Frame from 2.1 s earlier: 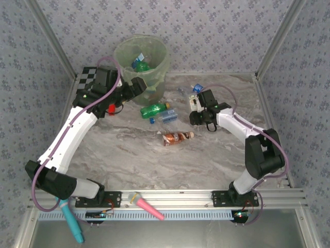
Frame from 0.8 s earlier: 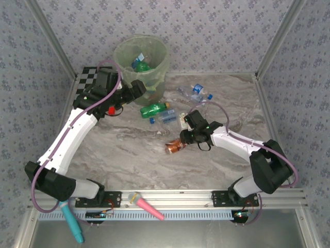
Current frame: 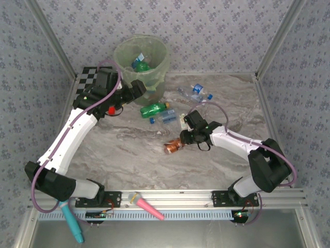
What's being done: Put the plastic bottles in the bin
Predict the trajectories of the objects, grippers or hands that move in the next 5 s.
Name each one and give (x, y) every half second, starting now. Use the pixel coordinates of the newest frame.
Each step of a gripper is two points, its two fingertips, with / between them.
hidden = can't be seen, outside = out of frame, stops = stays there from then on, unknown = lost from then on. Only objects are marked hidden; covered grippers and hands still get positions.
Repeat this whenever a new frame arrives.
clear bottle with white-yellow label: (185, 125) (182, 103) (181, 88) (181, 81) (185, 83) (172, 58) (158, 41) (147, 37) (137, 41) (137, 56) (145, 63)
brown coffee bottle: (178, 145) (179, 145) (180, 147) (184, 150) (180, 147) (179, 146) (183, 149) stops
robot's left gripper: (126, 99)/(142, 89) (126, 99)/(142, 89) (119, 98)/(135, 88) (131, 106)/(149, 103) (131, 110)/(150, 107) (114, 104)/(133, 97) (105, 104)/(123, 95) (102, 105)/(120, 96) (99, 105)/(117, 96) stops
robot's right gripper: (184, 138)/(190, 138) (183, 124)/(189, 123) (179, 97)/(185, 96) (181, 96)/(188, 95) (184, 98)/(190, 97) (172, 77)/(179, 76) (158, 60)/(164, 58) (148, 50)/(155, 49) (135, 56)/(142, 54) (129, 61)/(146, 53) (131, 61)/(147, 54)

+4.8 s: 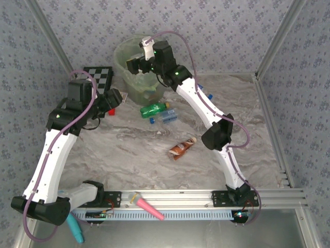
brown coffee bottle: (183, 149) (180, 147) (182, 148) (182, 148) hidden hidden hidden hidden (165, 66) (154, 62) (143, 57)
robot's left gripper: (99, 106)/(117, 96) (102, 104)/(119, 95) (120, 108)/(138, 103) (119, 110)/(138, 105) (114, 112)/(133, 107) (113, 113)/(132, 108) (111, 113)/(129, 107) (109, 112)/(128, 106) (106, 110)/(124, 103) (97, 110)/(116, 102) (83, 118)/(103, 109)
robot's right gripper: (130, 61)/(146, 54) (138, 61)/(156, 54) (166, 87)/(185, 80) (172, 138)/(184, 121) (176, 155)/(180, 136) (178, 160)/(178, 145) (174, 153)/(174, 144) (166, 119)/(170, 110) (163, 67)/(173, 61) (145, 48)/(155, 45) (131, 45)/(140, 43)

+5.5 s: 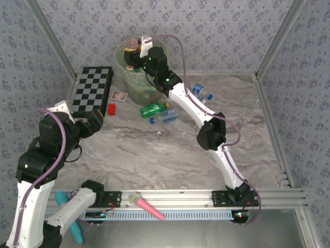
brown coffee bottle: (131, 53) (134, 65) (136, 67) stops
clear bottle with white cap: (191, 96) (191, 96) hidden hidden (191, 96) (191, 96) (190, 96) (188, 97) (185, 98) (184, 101) (179, 101)
robot's left gripper: (76, 123)/(96, 113) (75, 123)/(96, 113) (76, 123)/(96, 113) (91, 117)/(110, 108) (120, 110)/(139, 107) (135, 111)/(154, 113) (134, 104)/(154, 106) (112, 94)/(133, 91) (102, 94)/(122, 88) (101, 95)/(121, 88) (108, 92)/(125, 83)
robot's right gripper: (127, 50)/(135, 48) (121, 51)/(139, 47) (121, 52)/(139, 48) (133, 53)/(152, 49) (175, 71)/(194, 71) (196, 88)/(214, 92) (195, 93)/(210, 95) (190, 92)/(203, 92) (182, 100)/(193, 98) (182, 105)/(189, 103) (185, 100)/(193, 97)

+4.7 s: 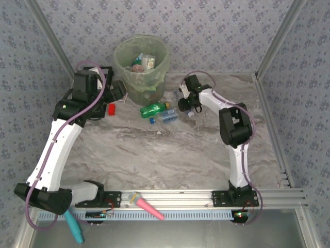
clear bottle with white cap: (184, 103) (176, 99) (169, 96) (164, 92) (164, 89) (158, 78) (133, 50) (125, 46) (127, 53) (129, 56) (131, 59)
robot's left gripper: (101, 95)/(120, 87) (119, 88)/(134, 78) (143, 81)/(155, 72) (151, 83)/(160, 76) (158, 85)/(164, 81) (147, 67)/(152, 62) (113, 34)/(120, 29) (109, 33)/(119, 31) (118, 40)/(127, 40) (122, 44)/(132, 45) (124, 48)/(133, 49)
robot's right gripper: (183, 107)/(189, 105) (182, 97)/(190, 94) (167, 104)/(176, 98) (164, 103)/(174, 96) (164, 102)/(175, 95) (169, 96)/(188, 86) (179, 87)/(200, 80) (184, 84)/(205, 77) stops

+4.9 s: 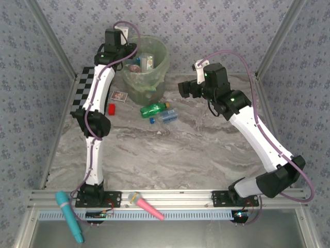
clear bottle with white-yellow label: (147, 64) (150, 64) (151, 67) (151, 67) (151, 67) (151, 67) (153, 66) (154, 66) stops
clear bottle with white cap: (131, 58) (133, 61) (132, 61) (128, 63) (127, 64) (125, 64) (129, 66) (129, 65) (130, 65) (132, 66) (129, 60)
robot's left gripper: (123, 47)/(133, 48) (124, 51)/(134, 52) (123, 48)/(134, 49) (116, 50)/(127, 50) (116, 54)/(127, 54) (112, 53)/(123, 53) (119, 59)/(129, 59) (118, 58)/(128, 57) (123, 62)/(132, 62) (121, 62)/(132, 62) (116, 48)/(128, 47)
robot's right gripper: (183, 84)/(204, 78) (183, 85)/(203, 79) (183, 86)/(203, 81) (182, 87)/(202, 82) (182, 89)/(202, 84) stops

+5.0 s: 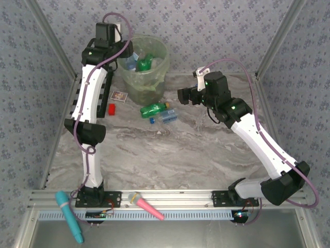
clear bottle with white cap: (129, 60) (135, 56) (135, 58) (128, 60) (128, 63) (131, 62) (132, 60) (132, 59) stops
robot's left gripper: (116, 48)/(128, 47) (124, 43)/(134, 42) (126, 45)/(136, 43) (116, 47)/(126, 47) (116, 54)/(126, 54) (122, 55)/(140, 53) (127, 51)/(144, 48) (119, 49)/(138, 46) (116, 73)/(134, 70) (109, 79)/(128, 75) (107, 79)/(126, 75)
robot's right gripper: (182, 90)/(202, 85) (182, 90)/(202, 85) (182, 90)/(202, 85) (181, 90)/(201, 86) (181, 90)/(201, 85) (180, 90)/(200, 86) (180, 92)/(200, 87) (190, 89)/(208, 90) (197, 85)/(212, 90) (195, 90)/(210, 92) (188, 94)/(200, 93)

